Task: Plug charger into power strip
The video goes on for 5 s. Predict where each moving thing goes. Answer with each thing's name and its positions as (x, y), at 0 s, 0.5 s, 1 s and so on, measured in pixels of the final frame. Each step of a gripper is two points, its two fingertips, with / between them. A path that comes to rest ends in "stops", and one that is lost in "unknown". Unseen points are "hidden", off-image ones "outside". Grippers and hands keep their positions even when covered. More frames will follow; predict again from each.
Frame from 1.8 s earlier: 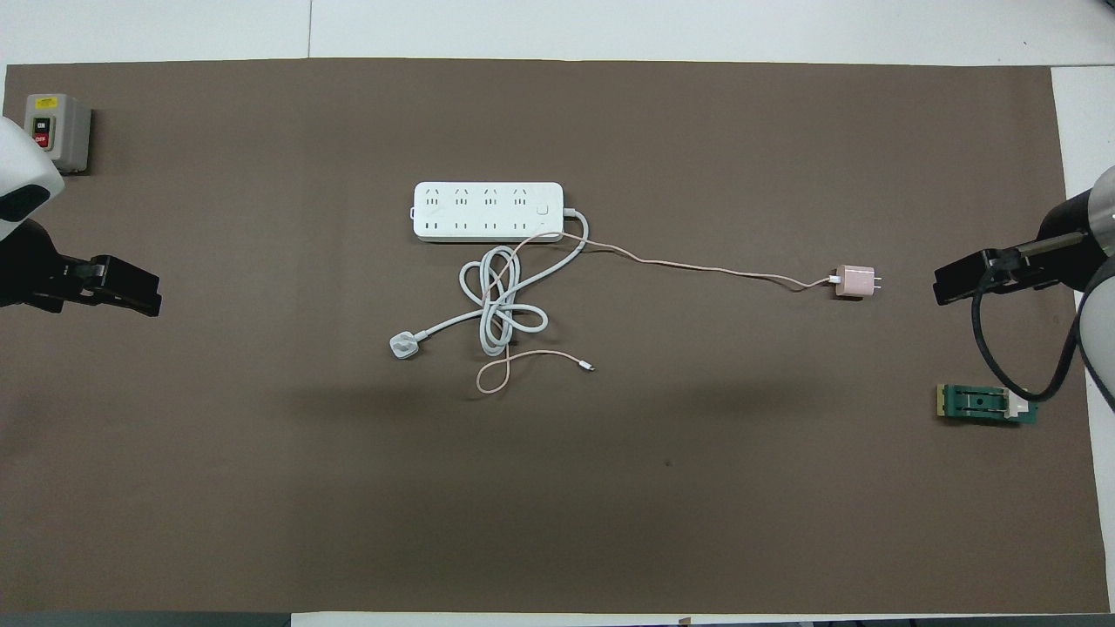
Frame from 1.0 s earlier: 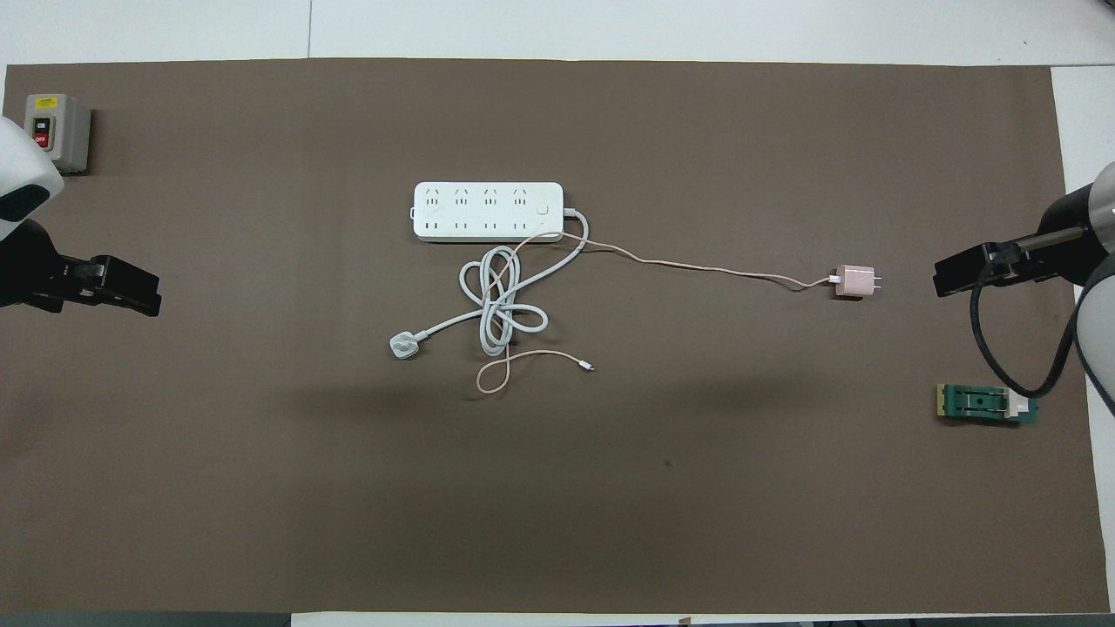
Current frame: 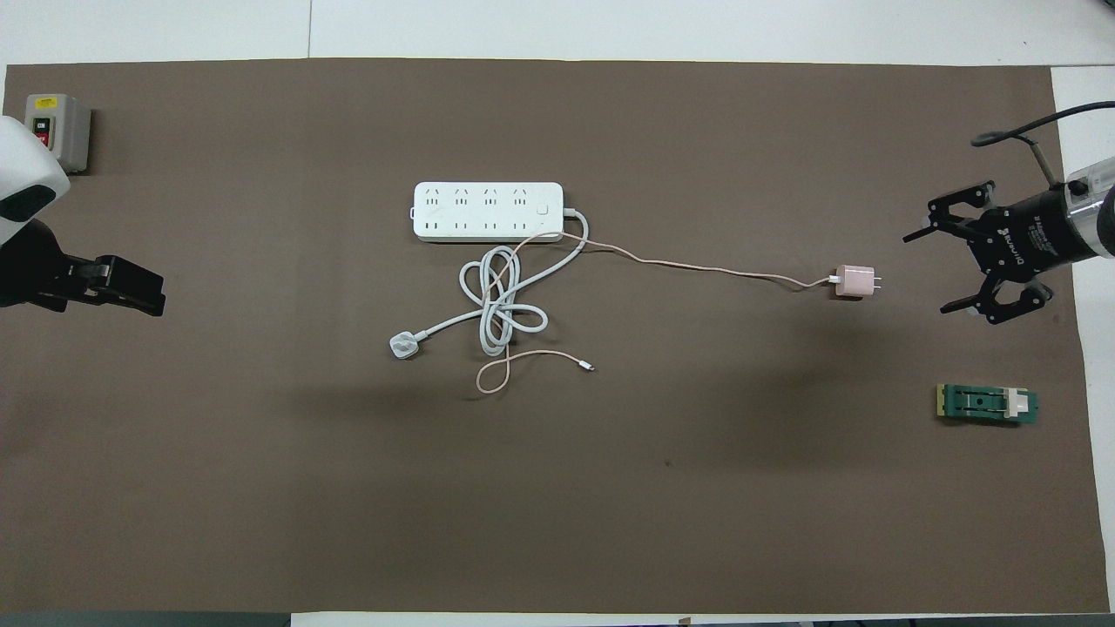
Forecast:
pink charger with cable: (854, 280) (854, 280) (854, 280) (853, 278) (846, 268) (817, 258) (734, 233) (567, 219) (492, 245) (477, 257) (465, 267)
robot's left gripper: (152, 305)/(60, 302) (149, 297)/(57, 296) (155, 280)/(66, 283) (177, 262)/(94, 272) (204, 244)/(124, 261) (218, 229)/(143, 253) (242, 227)/(168, 249) (271, 224)/(204, 250) (293, 212)/(252, 225) (299, 217)/(297, 241) (351, 254)/(359, 279)
robot's right gripper: (924, 297)/(900, 232) (873, 287)/(861, 226) (851, 305)/(839, 248) (853, 305)/(841, 248) (845, 287)/(839, 256) (811, 277)/(805, 246) (711, 241)/(704, 206) (560, 239)/(557, 200) (485, 267)/(484, 228) (468, 283)/(466, 244) (462, 288)/(460, 250)

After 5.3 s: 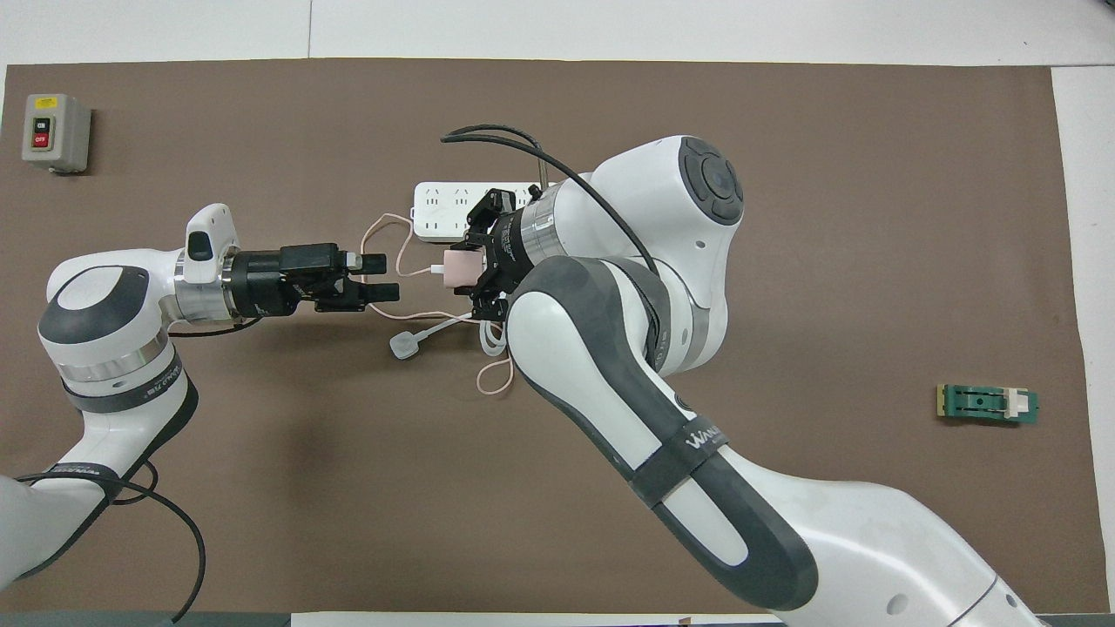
pink charger with cable: (463, 268) (465, 267) (467, 265) (470, 261) (472, 260) (472, 260) (471, 260) (442, 262) (384, 253) (387, 220) (407, 181)
robot's left gripper: (379, 262)/(391, 289) (437, 267)/(445, 287) (446, 256)/(454, 272) (461, 259)/(467, 274) (472, 263)/(475, 275) (477, 265)/(479, 272) (478, 265)/(479, 269) (465, 271)/(464, 272) (394, 272)/(388, 267) (334, 200)/(321, 188) (403, 188)/(393, 171)
robot's right gripper: (461, 289)/(459, 250) (463, 288)/(461, 250) (464, 287)/(462, 249) (468, 284)/(466, 245) (469, 282)/(467, 243) (468, 283)/(466, 244) (469, 283)/(467, 244) (496, 278)/(495, 203) (652, 219)/(639, 138) (854, 228)/(787, 183) (1009, 217)/(917, 226)

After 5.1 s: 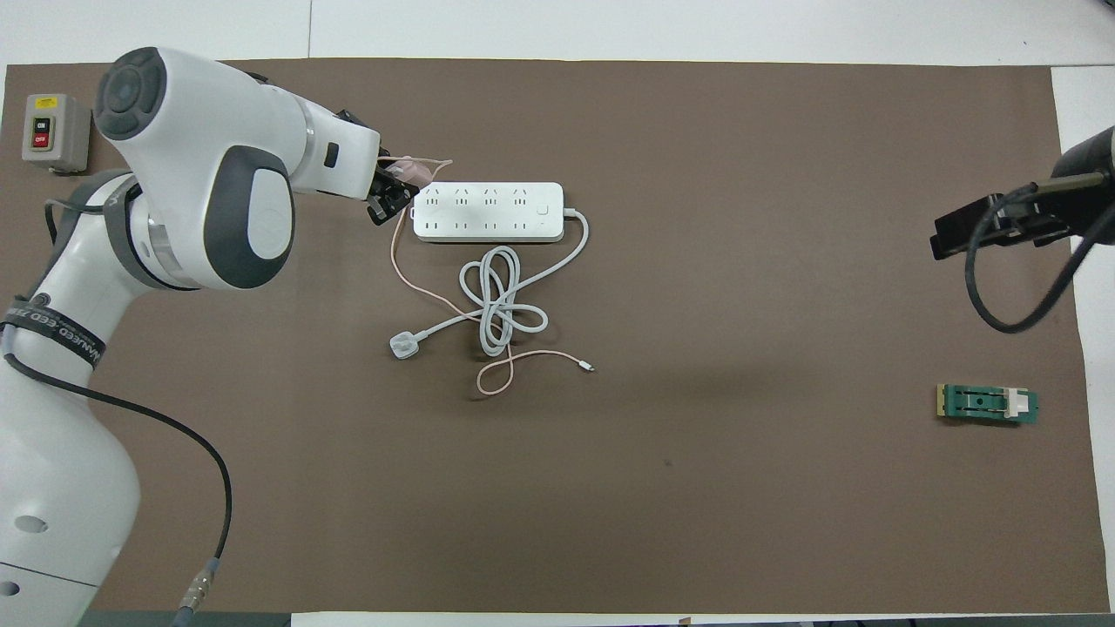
pink charger with cable: (409, 176) (443, 199) hidden hidden hidden hidden hidden hidden hidden hidden hidden
robot's left gripper: (409, 189)/(399, 171) (433, 207)/(428, 187) (409, 221)/(406, 201) (414, 222)/(412, 202) (416, 226)/(414, 206) (419, 230)/(417, 210) stops
robot's right gripper: (1024, 228)/(931, 239) (1052, 305)/(957, 316) (1065, 302)/(967, 309) (1068, 295)/(969, 300) stops

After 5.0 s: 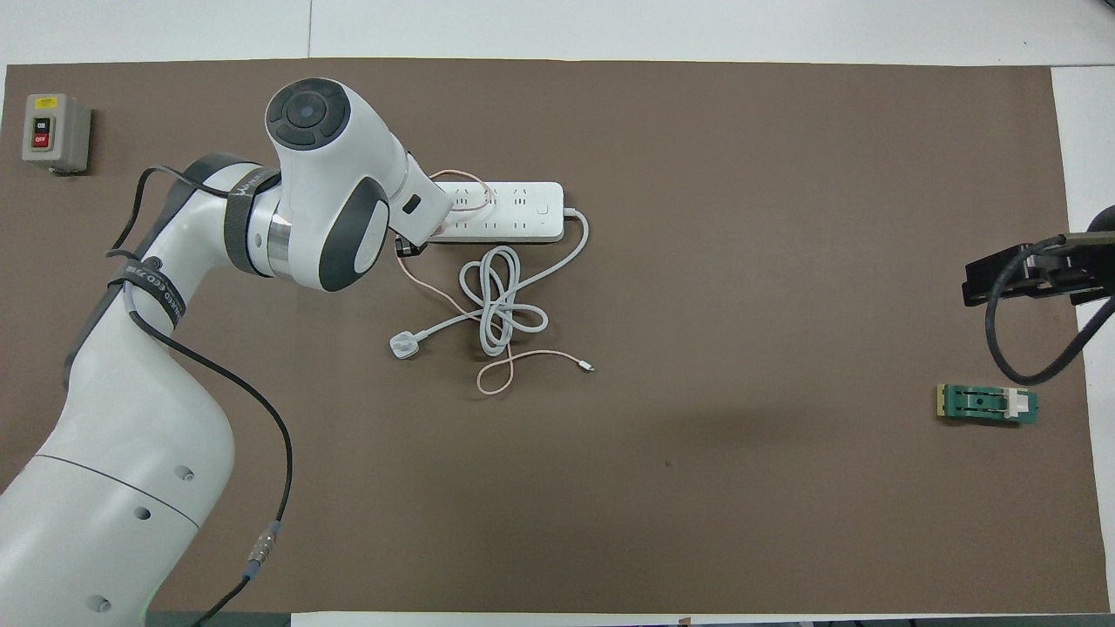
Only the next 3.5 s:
robot's left gripper: (424, 230)/(422, 212) (425, 231)/(423, 213) (425, 231)/(423, 213) (440, 229)/(436, 186) (375, 210)/(361, 140) (209, 252)/(147, 192) (140, 291)/(45, 288) (78, 305)/outside

